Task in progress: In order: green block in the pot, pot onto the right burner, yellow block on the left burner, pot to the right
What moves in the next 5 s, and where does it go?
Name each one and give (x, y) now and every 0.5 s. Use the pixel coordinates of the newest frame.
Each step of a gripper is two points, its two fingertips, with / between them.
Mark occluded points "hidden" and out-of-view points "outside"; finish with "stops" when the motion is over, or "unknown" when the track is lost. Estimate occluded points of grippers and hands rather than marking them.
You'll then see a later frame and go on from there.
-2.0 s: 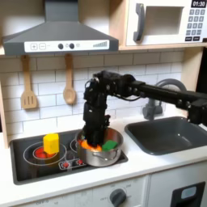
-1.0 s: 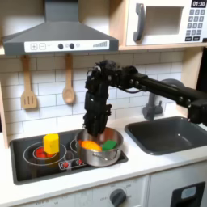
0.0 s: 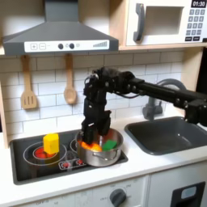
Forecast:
steel pot: (99, 147) (100, 147) (101, 149) (101, 151) (102, 151) (102, 151) (102, 150) (102, 149) (102, 147) stops
green block: (109, 147) (109, 147) (110, 149) (111, 152) (111, 152) (111, 152) (112, 151) (112, 150) (111, 147) stops
orange toy food: (92, 147) (93, 147) (94, 149) (94, 151) (94, 151) (96, 151) (98, 150) (98, 148) (98, 146) stops
gripper: (88, 142)/(100, 134) (85, 148)/(97, 140) (86, 152)/(98, 144) (86, 154)/(98, 146) (86, 153)/(97, 145) (88, 148)/(99, 140) (88, 146)/(99, 138) (87, 146)/(98, 139) (86, 144)/(97, 137) (90, 136)/(102, 129) (90, 137)/(104, 131)

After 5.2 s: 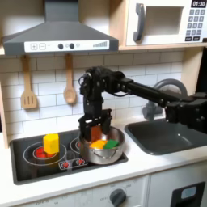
steel pot: (102, 145) (102, 145) (102, 145) (102, 145) (102, 145) (102, 145) (103, 145) (108, 145) (112, 145) (115, 146) (116, 143)
green block: (111, 146) (111, 146) (111, 146) (111, 146) (111, 146) (111, 146) (113, 146) (117, 145) (122, 144) (125, 144) (126, 141)
orange toy food: (99, 145) (99, 145) (99, 145) (99, 145) (99, 145) (99, 145) (101, 144) (105, 142) (109, 143) (113, 143) (114, 140)
gripper: (88, 138)/(102, 131) (85, 139)/(100, 133) (87, 134)/(102, 127) (81, 133)/(96, 127) (78, 143)/(92, 137) (78, 147)/(91, 141) (85, 150)/(88, 148) (91, 152)/(91, 152) (99, 151)/(99, 151) (105, 152)/(105, 152) (108, 151)/(108, 151)

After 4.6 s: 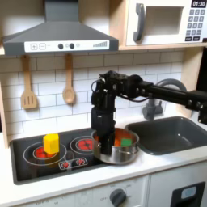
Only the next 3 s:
steel pot: (115, 146) (116, 142) (117, 138) (118, 136) stops
green block: (126, 144) (126, 140) (127, 137) (127, 136) stops
orange toy food: (113, 143) (114, 140) (115, 136) (116, 135) stops
gripper: (106, 152)/(106, 152) (107, 151)/(108, 150) (104, 146)/(104, 146) (103, 147)/(108, 143) (96, 138)/(106, 132) (79, 122)/(93, 119) (65, 118)/(81, 117)

